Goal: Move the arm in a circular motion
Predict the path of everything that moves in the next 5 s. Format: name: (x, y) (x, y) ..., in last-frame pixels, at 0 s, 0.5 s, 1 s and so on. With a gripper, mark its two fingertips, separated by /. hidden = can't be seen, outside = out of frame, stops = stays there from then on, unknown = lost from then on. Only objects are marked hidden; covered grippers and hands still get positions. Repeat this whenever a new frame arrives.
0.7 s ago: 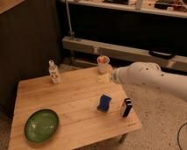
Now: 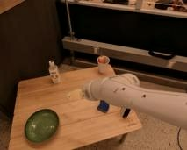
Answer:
robot's right gripper: (89, 85)/(69, 98) (58, 86)/(35, 106) (49, 80)/(24, 100) (68, 72)/(46, 84) (89, 70)/(71, 76) (112, 76)/(95, 78) (119, 80)/(101, 82) (104, 88)/(86, 93) (78, 89)/(59, 101) (67, 87)/(47, 99) (75, 76)/(57, 84)

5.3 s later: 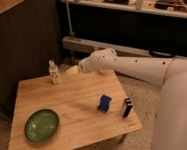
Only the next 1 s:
robot's right gripper: (81, 70)/(64, 76) (98, 71)/(82, 74) (116, 80)/(99, 80)

